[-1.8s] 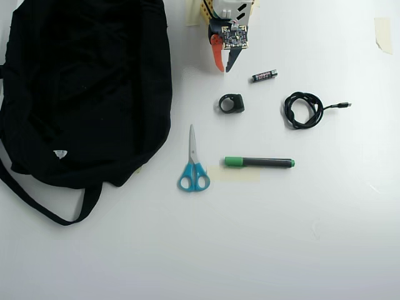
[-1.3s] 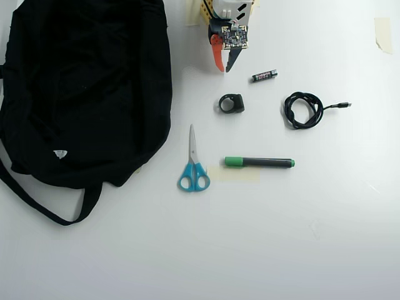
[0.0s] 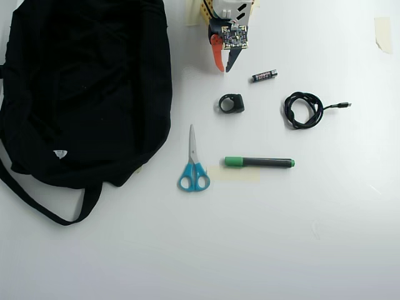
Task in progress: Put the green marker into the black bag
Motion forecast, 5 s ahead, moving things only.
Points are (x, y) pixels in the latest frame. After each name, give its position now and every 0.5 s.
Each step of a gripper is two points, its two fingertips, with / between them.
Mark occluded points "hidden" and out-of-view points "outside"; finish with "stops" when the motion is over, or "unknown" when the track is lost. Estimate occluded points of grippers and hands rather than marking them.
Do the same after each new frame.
gripper: (227, 73)/(227, 73) (227, 75)/(227, 75) (239, 81)/(239, 81) (247, 97)/(247, 97) (254, 118)/(254, 118) (252, 148)/(252, 148) (255, 162)/(252, 161) (255, 175)/(251, 174) (255, 175)/(251, 174) (255, 175)/(251, 174) (264, 176)/(261, 175)

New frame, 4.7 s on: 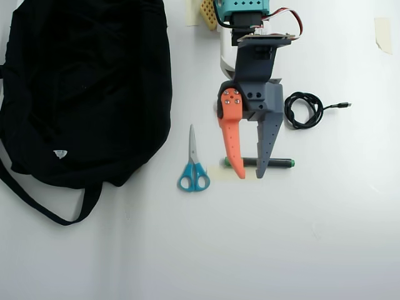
gripper: (256, 175)/(252, 174) (263, 173)/(263, 173) (237, 157)/(237, 157) (241, 144)/(241, 144) (244, 127)/(244, 127) (245, 120)/(245, 120) (245, 120)/(245, 120) (248, 120)/(248, 120) (248, 120)/(248, 120) (248, 120)/(248, 120) (254, 119)/(254, 119)

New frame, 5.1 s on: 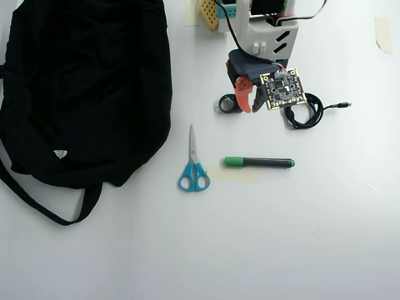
gripper: (254, 119)/(254, 119) (255, 121)/(255, 121) (265, 135)/(265, 135) (274, 140)/(274, 140) (260, 139)/(260, 139) (266, 141)/(266, 141) (270, 145)/(268, 146) (271, 146)/(265, 148) (261, 154)/(254, 156) (269, 155)/(259, 158) (274, 158)/(263, 161)

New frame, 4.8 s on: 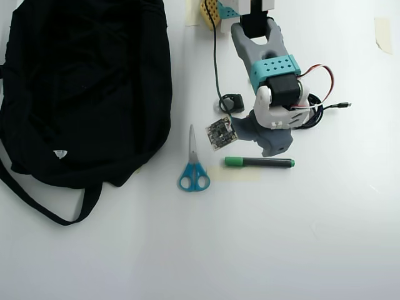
gripper: (271, 158)/(260, 161) (277, 163)/(266, 166) (283, 166)/(269, 171) (282, 170)/(268, 175) (274, 175)/(259, 179) (271, 174)/(253, 180) (271, 174)/(253, 180) (266, 174)/(249, 179) (268, 176)/(250, 180) (269, 177)/(252, 182) (269, 182)/(253, 186)

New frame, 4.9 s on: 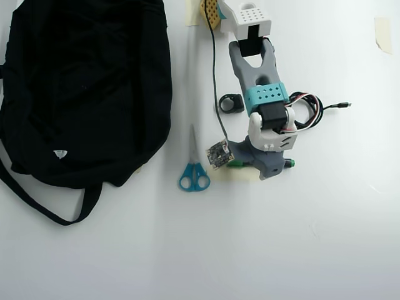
gripper: (269, 182)/(253, 186) (268, 181)/(252, 185) (265, 173)/(249, 177) (265, 176)/(248, 181) (264, 176)/(247, 181) (262, 170)/(245, 175) (261, 170)/(245, 174) (261, 169)/(246, 173) stops

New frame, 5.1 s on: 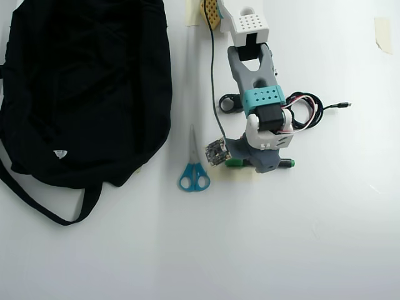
green marker: (259, 163) (260, 163) (260, 164) (261, 164) (261, 164) (261, 164) (260, 159) (262, 156) (263, 154) (265, 152) (266, 151)
gripper: (258, 167)/(245, 171) (258, 167)/(248, 170) (258, 168)/(251, 170) (258, 166)/(253, 168) (258, 166)/(254, 167) (258, 166)/(254, 167) (259, 163)/(255, 164) (262, 162)/(259, 163) stops

